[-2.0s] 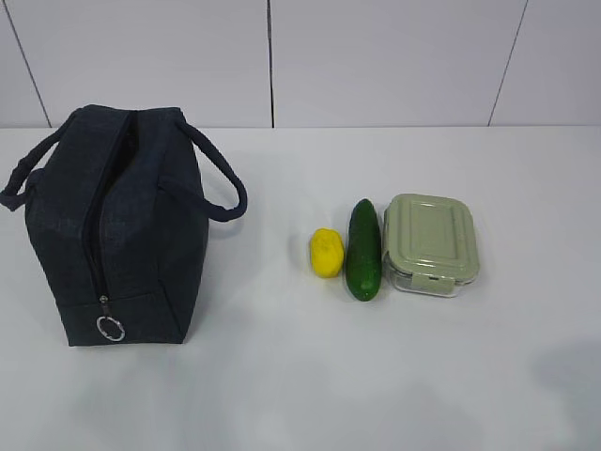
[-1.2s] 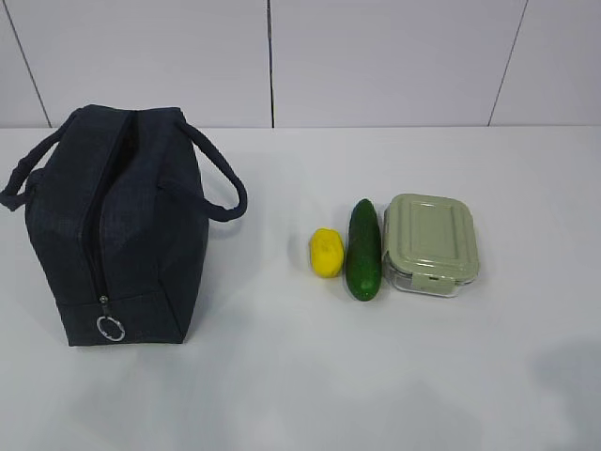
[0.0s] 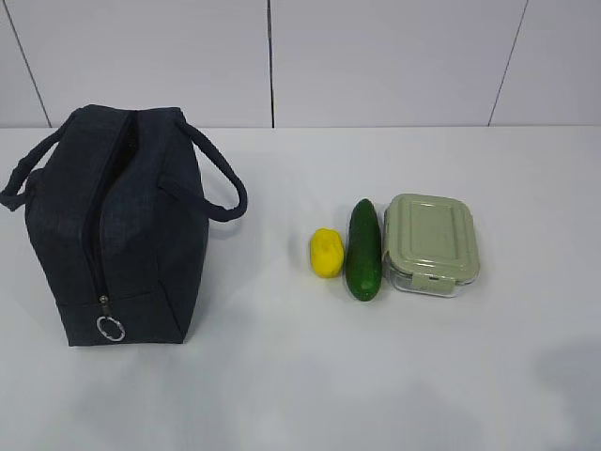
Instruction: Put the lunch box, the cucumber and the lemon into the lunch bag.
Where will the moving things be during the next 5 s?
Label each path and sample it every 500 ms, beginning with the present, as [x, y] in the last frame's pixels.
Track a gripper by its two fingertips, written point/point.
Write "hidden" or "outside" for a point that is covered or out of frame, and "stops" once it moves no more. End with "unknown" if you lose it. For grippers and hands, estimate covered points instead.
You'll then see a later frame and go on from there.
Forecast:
robot's right gripper: outside outside outside [546, 340]/[586, 350] [496, 237]/[523, 252] [509, 221]/[521, 242] [508, 219]/[520, 241] [513, 174]/[531, 203] [498, 212]/[516, 243] [487, 214]/[504, 243] [470, 224]/[487, 251]

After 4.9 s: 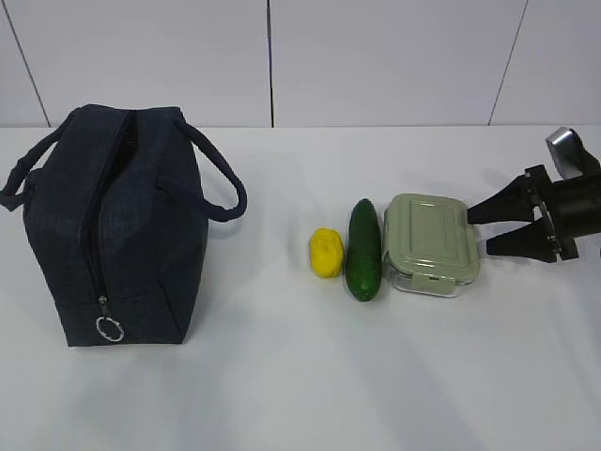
robot's right gripper: [477, 222]/[495, 249] [457, 226]/[474, 254] [452, 224]/[468, 253] [451, 229]/[467, 257] [451, 231]/[467, 258] [451, 231]/[467, 258] [452, 232]/[466, 257] stops

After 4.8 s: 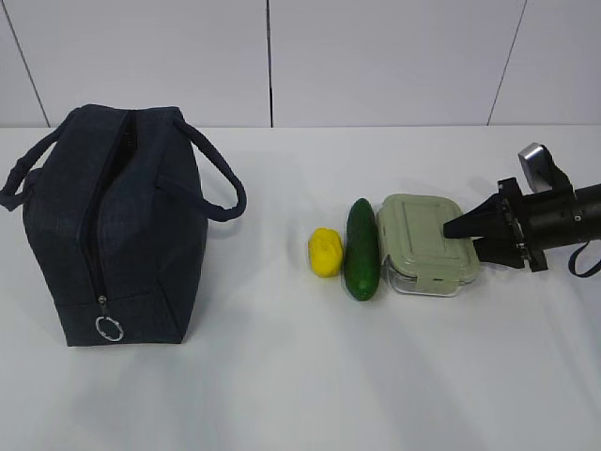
dark navy lunch bag: [118, 225] [118, 225] [118, 225] [118, 225] [118, 225] [118, 225] [118, 225] [118, 225] [118, 225] [121, 224] [145, 207]
lunch box with green lid: [428, 244] [429, 245] [430, 246] [433, 244] [437, 239] [441, 234] [448, 204] [439, 169] [376, 146] [311, 126] [283, 107]
robot's left gripper: outside outside outside outside outside outside outside outside outside [25, 165]/[54, 157] [79, 152]/[80, 152]
robot's right gripper: [454, 236]/[465, 254] [456, 238]/[467, 257] [455, 237]/[467, 257] [460, 236]/[472, 256] [465, 226]/[478, 245] [466, 224]/[479, 244] [475, 193]/[489, 214] [467, 158]/[481, 179] [414, 120]/[426, 145] [341, 106]/[354, 135] [314, 90]/[325, 122]

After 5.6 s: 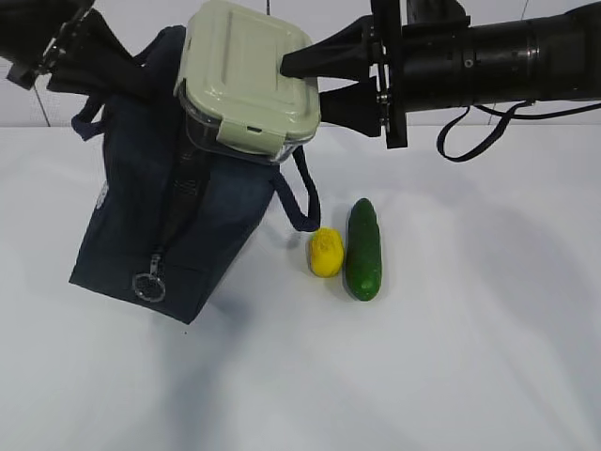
dark navy lunch bag: [175, 186] [159, 148] [182, 139] [198, 154] [207, 179] [199, 204] [202, 210] [202, 210] [199, 210] [187, 208] [174, 205]
lunch box with green lid: [248, 83] [263, 113] [249, 104] [240, 136] [220, 173] [209, 203] [212, 210] [207, 212] [208, 219] [198, 217] [187, 214]
robot's left gripper: [156, 102]/[156, 101] [175, 32]/[175, 32] [187, 10]/[187, 10] [219, 25]/[220, 24] [232, 76]/[232, 75] [240, 119]/[240, 119] [245, 132]/[245, 132] [245, 132]/[245, 132] [243, 133]/[243, 133] [208, 139]/[208, 139] [153, 151]/[153, 151]
robot's right gripper: [293, 68]/[303, 103] [299, 107]/[314, 134] [286, 79]/[300, 110] [278, 107]/[294, 133] [245, 150]/[261, 174] [239, 178]/[254, 200] [244, 194]/[259, 214] [243, 191]/[261, 214] [229, 182]/[245, 210] [230, 166]/[244, 194] [244, 172]/[266, 194]

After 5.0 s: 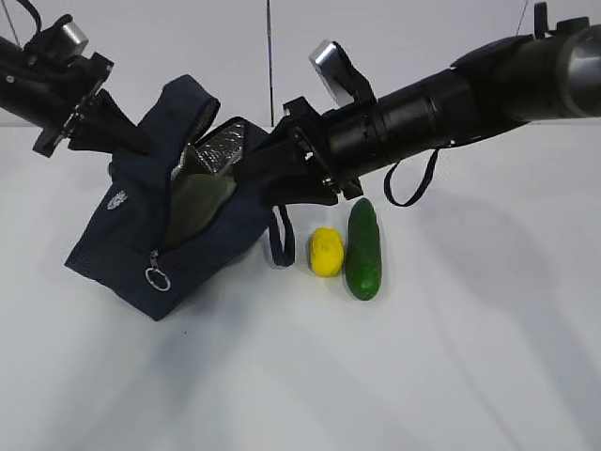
dark navy lunch bag: [173, 205] [149, 205] [124, 203] [123, 203] [122, 203] [122, 203] [122, 203] [125, 202] [138, 199] [145, 196] [148, 193]
green cucumber: [363, 251] [363, 251] [363, 251] [363, 251] [363, 251] [363, 251] [364, 252] [350, 238] [277, 140] [212, 112] [179, 139]
robot's left gripper: [150, 153]/[150, 153] [99, 173]/[99, 173] [65, 165]/[66, 165] [64, 163]/[64, 163] [61, 160]/[61, 160] [61, 160]/[61, 160] [61, 160]/[61, 160] [66, 156]/[67, 156] [95, 127]/[95, 127] [117, 125]/[117, 125] [116, 107]/[116, 106]
robot's right gripper: [246, 172]/[268, 193] [322, 219]/[355, 227] [365, 222]/[401, 226] [367, 232]/[408, 237] [358, 242]/[396, 249] [348, 253]/[385, 263] [350, 257]/[381, 266] [355, 264]/[381, 271] [273, 116]/[295, 134] [189, 92]/[210, 114] [183, 146]/[200, 167]

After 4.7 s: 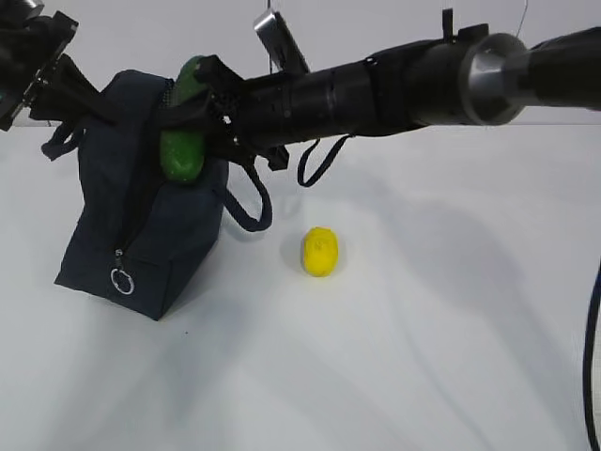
dark navy lunch bag: [146, 195] [149, 191] [142, 191] [130, 192] [118, 194] stops
green cucumber: [186, 119] [173, 153] hidden hidden hidden hidden hidden hidden hidden hidden hidden
robot's left gripper: [118, 122]/[118, 122] [118, 104]/[118, 104] [121, 99]/[121, 99] [104, 121]/[104, 121] [82, 142]/[83, 142] [78, 145]/[78, 145] stops
robot's right gripper: [181, 119]/[201, 140] [169, 147]/[187, 169] [161, 146]/[190, 179] [165, 141]/[190, 176] [204, 183]/[234, 204] [272, 210]/[313, 219] [303, 205]/[346, 212] [311, 224]/[354, 229] [309, 232]/[350, 238] [303, 242]/[344, 248] [307, 247]/[339, 251]

